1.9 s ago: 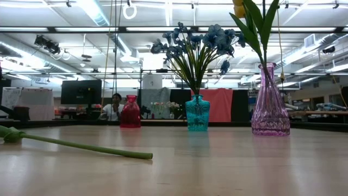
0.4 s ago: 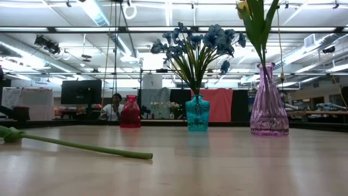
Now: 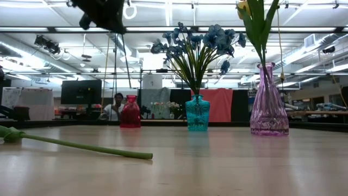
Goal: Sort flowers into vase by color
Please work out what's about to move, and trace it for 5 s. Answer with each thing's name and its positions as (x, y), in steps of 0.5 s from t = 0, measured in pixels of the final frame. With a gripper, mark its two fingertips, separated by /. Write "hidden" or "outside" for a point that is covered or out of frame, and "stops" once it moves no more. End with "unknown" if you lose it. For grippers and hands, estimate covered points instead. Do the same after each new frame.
pink tulip: (122, 37) (126, 46) (126, 42) (123, 46) (125, 53) (130, 62) (132, 69) (132, 70) (132, 69) (134, 69) (135, 69)
robot's left gripper: (124, 33)/(124, 33) (127, 42)/(128, 42) (127, 38)/(128, 38) (123, 44)/(123, 44) (127, 49)/(127, 49) (133, 67)/(134, 67) (134, 69)/(135, 68) (129, 72)/(134, 71) (112, 64)/(113, 58) (62, 56)/(53, 40) (27, 106)/(3, 97)

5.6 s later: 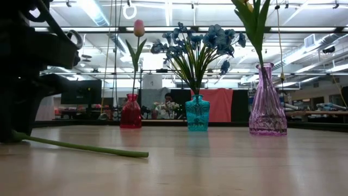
pale pink tulip: (45, 140) (83, 112) (87, 112) (68, 137) (68, 137) (68, 137) (68, 137) (68, 137) (68, 137) (68, 137) (75, 137)
robot's left gripper: (23, 141)/(1, 144) (60, 109)/(57, 110) (93, 90)/(84, 95) (94, 67)/(90, 67) (62, 84)/(78, 66) outside outside outside outside outside outside

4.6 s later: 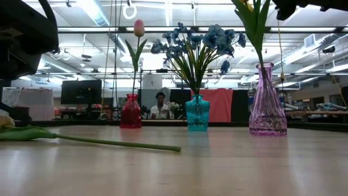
pink tulip: hidden hidden (10, 130) (9, 130) (16, 115) (34, 78) (52, 41) (84, 31) (96, 34) (125, 27) (132, 36)
pale pink tulip: (68, 137) (77, 137) (83, 137) (83, 137) (86, 137) (95, 137) (103, 137) (107, 137) stops
robot's left gripper: outside outside outside outside outside outside (34, 37)/(34, 37) (100, 20)/(100, 20) (95, 32)/(95, 32) (134, 13)/(134, 13) (133, 33)/(133, 33)

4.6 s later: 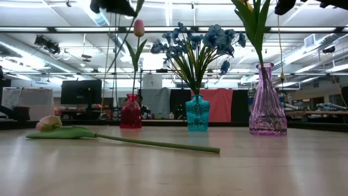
pink tulip: (132, 25) (132, 39) (132, 53) (132, 66) (126, 75) (125, 75) (125, 75) (125, 73) (122, 75) stops
robot's left gripper: (136, 15)/(136, 15) (133, 34)/(133, 34) (139, 43)/(139, 43) (132, 56)/(132, 56) (127, 65)/(130, 63) (129, 68)/(134, 66) (121, 65)/(126, 63) (116, 56)/(121, 53) (105, 64)/(105, 56) (95, 74)/(90, 53) (92, 102)/(87, 94)

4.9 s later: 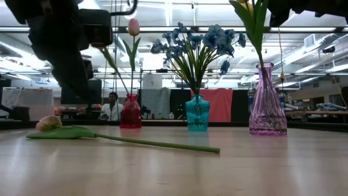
pale pink tulip: (107, 137) (107, 137) (106, 130) (109, 116) (114, 120) (111, 136) (112, 136) (108, 136) (96, 136) (87, 117) (90, 66)
robot's left gripper: (91, 101)/(87, 88) (88, 130)/(74, 134) (80, 137)/(78, 138) (106, 105)/(105, 105) (118, 94)/(104, 102) (107, 98)/(119, 96) (104, 127)/(124, 123) (99, 136)/(115, 137) (93, 139)/(103, 140) (104, 129)/(105, 130) (98, 67)/(99, 67)

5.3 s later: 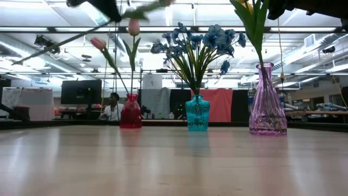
pink tulip: (120, 76) (120, 76) (120, 76) (120, 76) (120, 76) (120, 76) (122, 76) (125, 76) stops
pale pink tulip: (95, 29) (120, 8) (116, 7) (131, 8) (120, 15) (118, 29) (123, 38) (129, 47) (134, 56) (140, 62) (140, 72)
red glass vase: (131, 112) (131, 112) (131, 112) (131, 112) (131, 112) (131, 112) (133, 112) (136, 112) stops
robot's left gripper: (119, 24)/(119, 24) (129, 1)/(129, 1) (110, 8)/(110, 8) outside (118, 2)/(118, 2) (117, 21)/(117, 21) (124, 30)/(124, 30) (131, 45)/(131, 45) (135, 59)/(135, 59) (144, 60)/(144, 60) (142, 70)/(142, 70)

